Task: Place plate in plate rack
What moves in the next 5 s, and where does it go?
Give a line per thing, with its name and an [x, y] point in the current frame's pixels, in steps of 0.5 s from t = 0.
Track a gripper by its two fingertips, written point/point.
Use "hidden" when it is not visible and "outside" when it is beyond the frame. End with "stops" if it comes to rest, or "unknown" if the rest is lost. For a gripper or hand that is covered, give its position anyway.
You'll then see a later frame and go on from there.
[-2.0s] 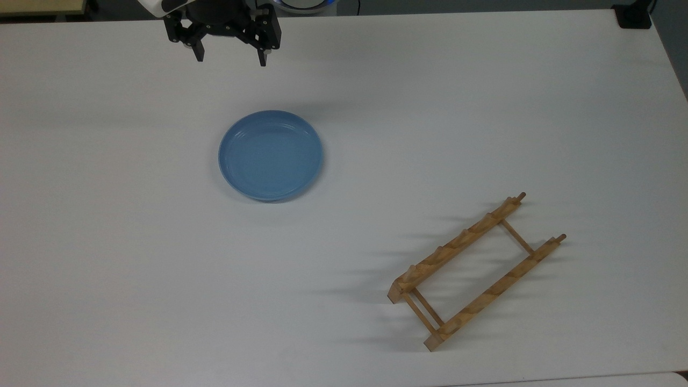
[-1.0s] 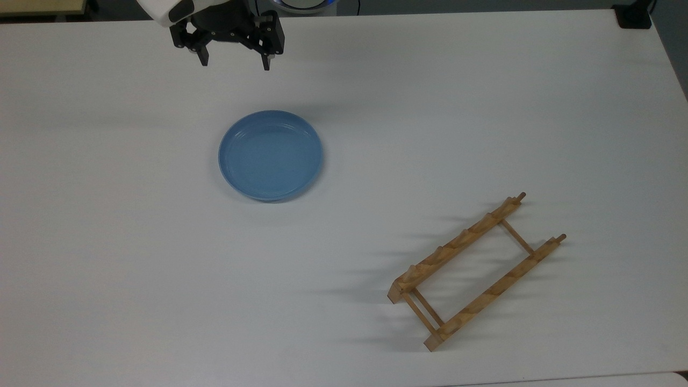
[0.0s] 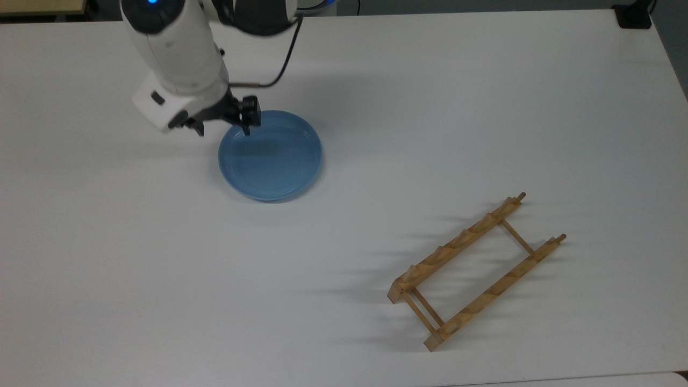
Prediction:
blue plate: [271, 156] [271, 156] [270, 157] [272, 159] [271, 161] [262, 163] [247, 167] [269, 167] [304, 171] [365, 183] [405, 198]
gripper: [204, 131]/[245, 131] [209, 158]/[246, 158] [214, 163]/[239, 163] [221, 164]/[231, 163] [221, 165]/[228, 164] [208, 156]/[211, 156] [200, 159]/[204, 158] [215, 159]/[218, 159] [249, 143]/[252, 144] [333, 158]/[335, 159] [369, 162]/[372, 163]

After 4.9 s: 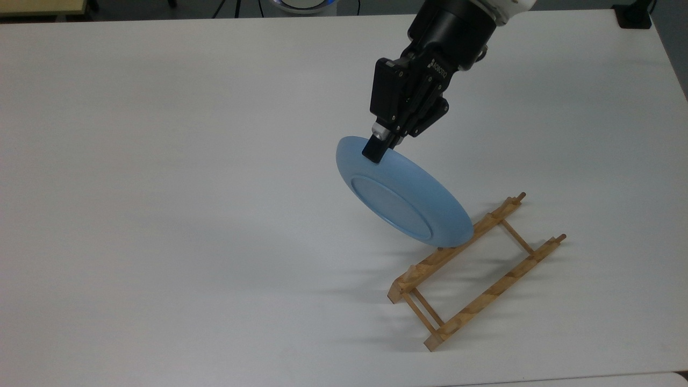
blue plate: [404, 192] [409, 211] [436, 217] [450, 222] [446, 226] [442, 229] [446, 254] [452, 262] [454, 274] [451, 285] [450, 285]
gripper: [369, 158]/[371, 159] [370, 166]/[372, 168] [399, 170]/[402, 172] [415, 177]/[418, 179] [412, 181]/[414, 183] [407, 185]/[410, 187] [411, 211]/[413, 212] [419, 221]/[422, 223] [420, 227]/[423, 229] [415, 219]/[437, 234] [436, 199]/[467, 213]

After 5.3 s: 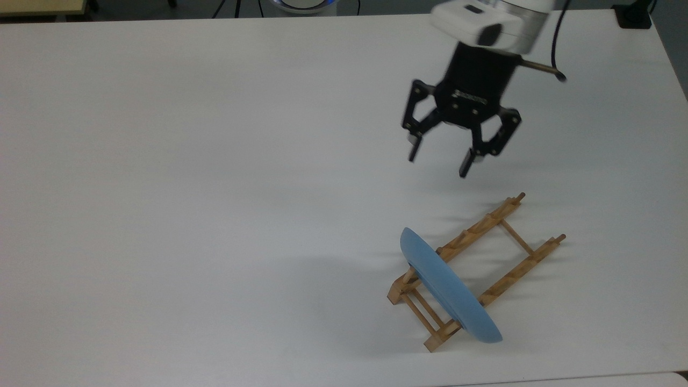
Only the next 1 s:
gripper: [414, 161]/[459, 176] [341, 77]/[400, 85] [241, 55]/[299, 65]

